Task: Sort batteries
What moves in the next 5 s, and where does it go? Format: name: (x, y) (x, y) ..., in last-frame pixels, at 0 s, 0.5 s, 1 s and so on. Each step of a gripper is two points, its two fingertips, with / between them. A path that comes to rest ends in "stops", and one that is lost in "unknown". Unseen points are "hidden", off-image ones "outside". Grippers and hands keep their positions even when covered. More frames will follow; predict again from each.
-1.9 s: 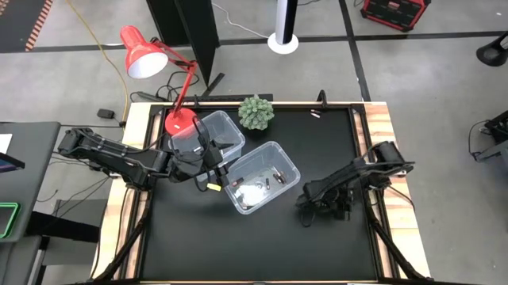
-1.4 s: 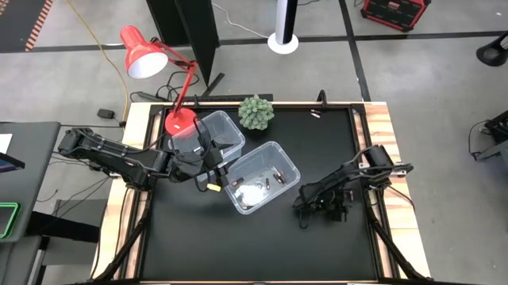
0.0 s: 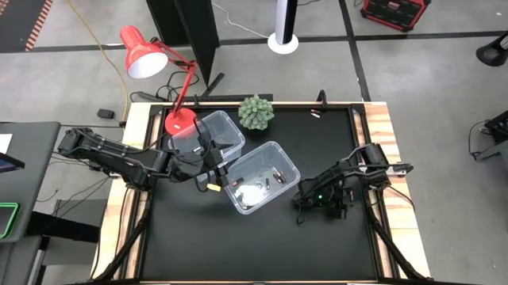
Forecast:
robot's right gripper: (353, 206)/(353, 190) (351, 207)/(350, 191) (349, 208)/(349, 191) (351, 208)/(351, 191) (347, 203)/(347, 187) (334, 210)/(342, 196) (340, 199)/(351, 187) (345, 201)/(360, 195) (342, 205)/(357, 201) (341, 203)/(356, 201) (346, 197)/(355, 196)

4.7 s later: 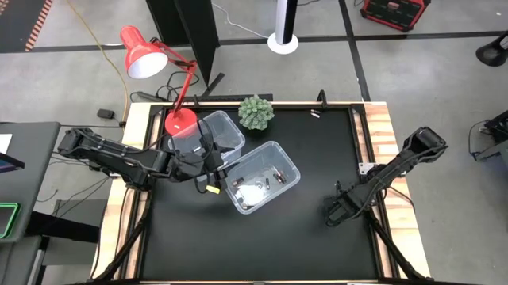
robot's right gripper: (340, 201)/(354, 199) (345, 197)/(354, 197) (343, 197)/(350, 197) (343, 197)/(345, 196) (342, 195)/(343, 194) (331, 181)/(333, 181) (287, 165)/(288, 164) (272, 170)/(277, 160) (285, 119)/(296, 113) (306, 108)/(314, 103) (308, 117)/(315, 110)

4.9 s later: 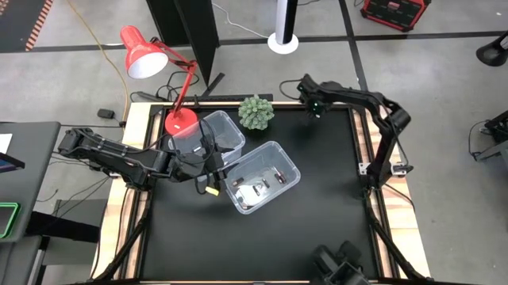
silver battery: (315, 116) hidden hidden hidden hidden hidden hidden hidden hidden hidden (214, 143)
robot's left gripper: (235, 150)/(239, 163) (235, 150)/(238, 163) (235, 149)/(238, 162) (235, 149)/(238, 162) (235, 149)/(238, 162) (235, 149)/(238, 162) (235, 149)/(238, 162) (235, 149)/(238, 162) (231, 142)/(236, 154) (222, 137)/(228, 150) (211, 138)/(218, 150)
robot's right gripper: (309, 116)/(316, 110) (312, 119)/(319, 110) (312, 119)/(317, 111) (314, 123)/(317, 114) (313, 127)/(316, 119) (311, 128)/(311, 127) (311, 128)/(311, 128) (310, 123)/(310, 123) (293, 122)/(293, 122) (248, 134)/(248, 133) (226, 142)/(225, 137)

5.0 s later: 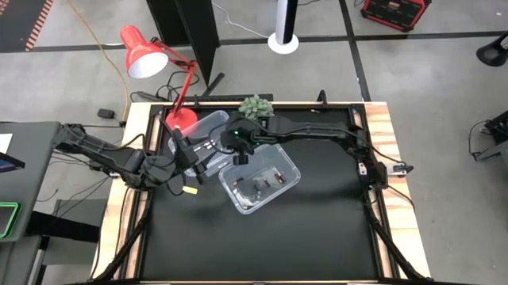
robot's right gripper: (226, 142)/(225, 137) (236, 128)/(237, 113) (282, 108)/(286, 95) (305, 116)/(309, 108) (310, 120)/(314, 113) (311, 118)/(316, 110) (310, 126)/(313, 120) (309, 127)/(312, 122) (295, 125)/(300, 117) (293, 125)/(299, 118) (298, 128)/(301, 123)

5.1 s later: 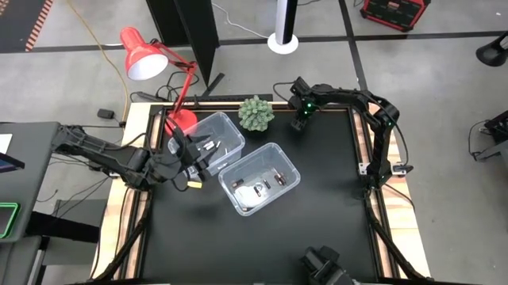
clear bin with silver batteries: (207, 147) (207, 147) (207, 147) (207, 147) (207, 147) (207, 147) (207, 147) (209, 148) (210, 148) (213, 150) (222, 157)
silver battery: (218, 144) (218, 144) (218, 144) (218, 144) (218, 144) (218, 144) (218, 144) (219, 145) (220, 145) (222, 147) (228, 153)
robot's left gripper: (211, 136)/(218, 148) (210, 134)/(218, 145) (210, 134)/(218, 145) (210, 134)/(218, 146) (209, 136)/(217, 147) (202, 137)/(210, 147) (187, 123)/(195, 128) (186, 120)/(186, 120) (186, 128)/(186, 128) (192, 137)/(192, 137) (196, 149)/(196, 149)
robot's right gripper: (298, 128)/(301, 124) (299, 128)/(299, 127) (299, 124)/(299, 124) (294, 120)/(294, 120) (275, 167)/(275, 166) (268, 188)/(266, 177) (270, 194)/(267, 184) (270, 193)/(268, 187) (270, 194)/(268, 188) (270, 194)/(268, 188) (277, 194)/(275, 188)

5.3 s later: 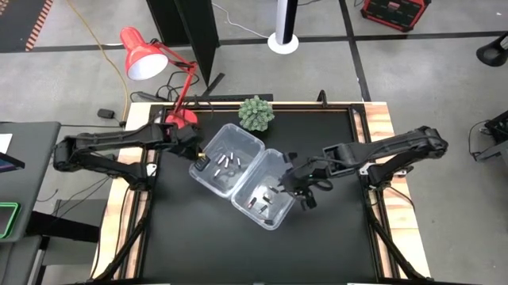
clear bin with copper-top batteries: (269, 188) (277, 192) (282, 195) (285, 193) (286, 189) (287, 188) (287, 188) (287, 188) (287, 188) (287, 185) (287, 182)
clear bin with silver batteries: (227, 161) (231, 167) (234, 173) (236, 174) stops
black and copper battery: (274, 190) (279, 193) (283, 195) (284, 194) (280, 189) (283, 184) (284, 182) (284, 179) stops
silver battery: (232, 157) (234, 163) (233, 168) (234, 170) stops
black and copper battery: (267, 200) (274, 204) (279, 206) (283, 204) (280, 200) (282, 199) (283, 199) (283, 199) (283, 199) (283, 196) (283, 194)
robot's left gripper: (203, 154)/(203, 154) (205, 167)/(205, 167) (206, 176)/(206, 176) (209, 183)/(209, 183) (209, 189)/(209, 189) (207, 189)/(207, 189) (203, 185)/(204, 185) (201, 180)/(201, 180) stops
robot's right gripper: (281, 193)/(279, 188) (308, 200)/(307, 195) (313, 205)/(314, 201) (308, 191)/(309, 189) (311, 184)/(312, 182) (319, 189)/(320, 186) (322, 206)/(322, 203) (320, 238)/(320, 234) (306, 246)/(306, 242) (304, 232)/(304, 228) (308, 228)/(309, 224)

